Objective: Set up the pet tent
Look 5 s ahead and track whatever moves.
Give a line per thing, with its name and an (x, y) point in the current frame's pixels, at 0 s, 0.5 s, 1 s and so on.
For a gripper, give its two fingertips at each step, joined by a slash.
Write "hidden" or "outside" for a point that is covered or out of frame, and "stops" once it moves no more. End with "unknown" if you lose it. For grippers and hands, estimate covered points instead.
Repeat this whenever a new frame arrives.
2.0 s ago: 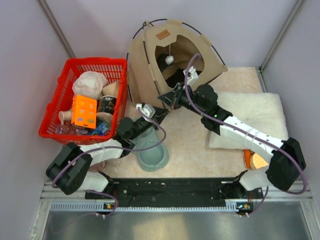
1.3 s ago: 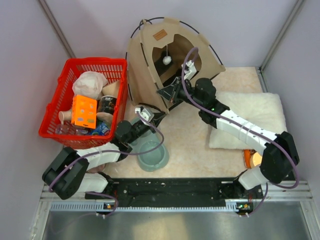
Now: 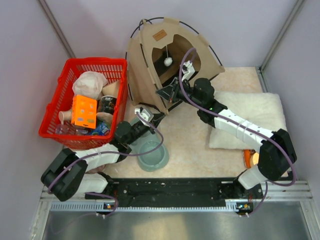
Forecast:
beige pet tent: (169, 64) (169, 65) (169, 65) (169, 66) (170, 67) (171, 69) (173, 70) (176, 71) (177, 74) (180, 90) (182, 93)
robot's left gripper: (166, 116)/(166, 116) (166, 117)/(166, 117) (167, 117)/(167, 117) (168, 117)/(168, 117) (169, 117)/(169, 117) (170, 118)/(170, 118) (171, 119)/(171, 119) (171, 120)/(171, 120) (171, 123)/(171, 123) (157, 115)/(168, 127) (162, 85)/(176, 92)
robot's right gripper: (157, 90)/(157, 90) (159, 91)/(159, 91) (159, 93)/(159, 93) (159, 94)/(159, 94) (160, 96)/(160, 96) (160, 98)/(160, 98) (160, 107)/(160, 107) (162, 109)/(162, 109) (167, 114)/(176, 109) (181, 107)/(194, 106) (192, 101)/(204, 102)

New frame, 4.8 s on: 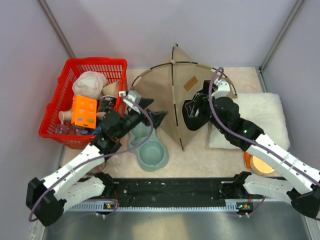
beige pet tent: (181, 95) (184, 89) (187, 83) (185, 82) (182, 80) (183, 77) (182, 73) (173, 79) (175, 83) stops
white fluffy cushion: (249, 121) (249, 121) (249, 121) (249, 122) (247, 121) (253, 120) (259, 118) (257, 115) (239, 79) (224, 81) (222, 89)
robot's left gripper: (154, 101)/(167, 111) (167, 82)/(175, 84) (173, 70)/(173, 70) (160, 64)/(160, 64) (159, 58)/(159, 58) (155, 54)/(155, 54) (150, 51)/(150, 51) (144, 51)/(144, 51) (157, 59)/(157, 59) (162, 58)/(162, 58) (167, 58)/(167, 58)
robot's right gripper: (187, 104)/(199, 104) (195, 104)/(207, 106) (207, 103)/(221, 106) (225, 101)/(243, 109) (214, 122)/(230, 125) (232, 116)/(232, 116) (249, 111)/(249, 111) (246, 110)/(246, 110) (242, 76)/(242, 76) (225, 82)/(225, 82) (227, 89)/(227, 89)

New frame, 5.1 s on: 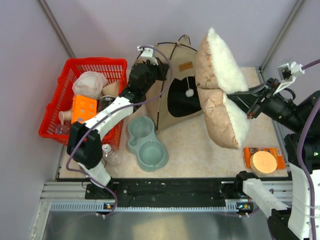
white fluffy cushion: (222, 90) (208, 120) (200, 117) (189, 122) (188, 120) (185, 118) (182, 117) (182, 118) (184, 121) stops
robot's left gripper: (168, 64)/(168, 64) (159, 73)/(174, 77) (167, 77)/(167, 77) (166, 78)/(167, 78) (166, 78)/(166, 78) (164, 77)/(165, 77) (163, 77)/(163, 77) (163, 76)/(163, 76) (164, 76)/(164, 76) stops
robot's right gripper: (226, 92)/(226, 92) (212, 115)/(212, 115) (201, 111)/(201, 111) (189, 116)/(189, 116) (190, 110)/(190, 110) (182, 110)/(182, 110) (177, 109)/(178, 109) (170, 105)/(181, 106) (171, 99)/(186, 99) (170, 101)/(170, 101) (175, 97)/(176, 97)

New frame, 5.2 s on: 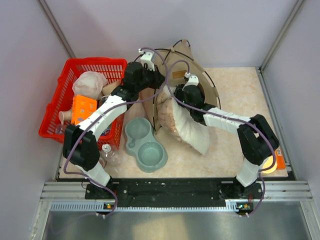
white fluffy cushion: (182, 121) (185, 123) (183, 123) (182, 122) (181, 118) (183, 113) (184, 111) (183, 113) (181, 108) (183, 106) (185, 106)
robot's right gripper: (172, 97)/(177, 97) (175, 97)/(190, 98) (187, 96)/(202, 99) (195, 125)/(206, 127) (193, 106)/(193, 106) (193, 95)/(197, 95) (194, 89)/(212, 89) (196, 115)/(212, 117) (192, 97)/(192, 97) (186, 94)/(192, 94) (191, 96)/(207, 97)

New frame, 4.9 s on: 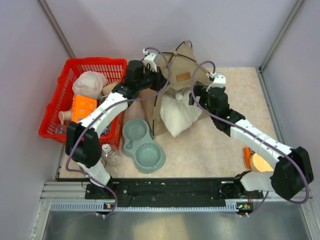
beige pet tent: (178, 89) (179, 89) (179, 89) (180, 89) (182, 91) (184, 93) (184, 93) (182, 94) stops
white fluffy cushion: (185, 106) (185, 105) (185, 101) (186, 99) (189, 102) (191, 105) (191, 104) (191, 104) (190, 105) (189, 107) (189, 107)
robot's left gripper: (169, 83)/(169, 83) (173, 82)/(173, 82) (174, 82)/(174, 82) (175, 81)/(175, 81) (179, 81)/(179, 81) (178, 86)/(179, 86) (176, 88)/(176, 88) (175, 87)/(175, 87) (174, 87)/(174, 87) (173, 86)/(173, 86) (165, 86)/(170, 87)
robot's right gripper: (190, 95)/(206, 96) (187, 120)/(194, 120) (171, 107)/(177, 106) (167, 96)/(176, 97) (180, 104)/(194, 103) (177, 124)/(190, 122) (178, 114)/(178, 114) (165, 111)/(166, 111) (165, 116)/(177, 115) (194, 89)/(210, 87) (197, 78)/(208, 72)

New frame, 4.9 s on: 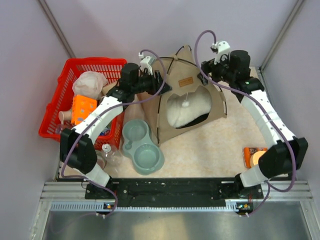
beige pet tent: (181, 94) (187, 94) (203, 93) (207, 90) stops
white fluffy cushion: (189, 107) (193, 107) (203, 107) (208, 105) stops
grey-green double pet bowl: (142, 148) (142, 148) (141, 148) (141, 149) (141, 149) (141, 149) (141, 149) (146, 142) (151, 137) stops
robot's left gripper: (166, 87)/(171, 88) (171, 81)/(171, 81) (192, 77)/(192, 77) (188, 69)/(195, 71) (151, 61)/(167, 66) (105, 86)/(126, 87) (91, 114)/(112, 111) (93, 129)/(110, 123) (94, 135)/(110, 128) (94, 138)/(111, 133) (97, 149)/(111, 146)
robot's right gripper: (198, 75)/(211, 69) (206, 77)/(207, 77) (228, 82)/(230, 82) (218, 77)/(238, 73) (187, 91)/(201, 84) (150, 140)/(159, 131) (153, 153)/(159, 147) (159, 146)/(161, 145) (159, 145)/(171, 142) (156, 139)/(168, 135) (156, 138)/(168, 134)

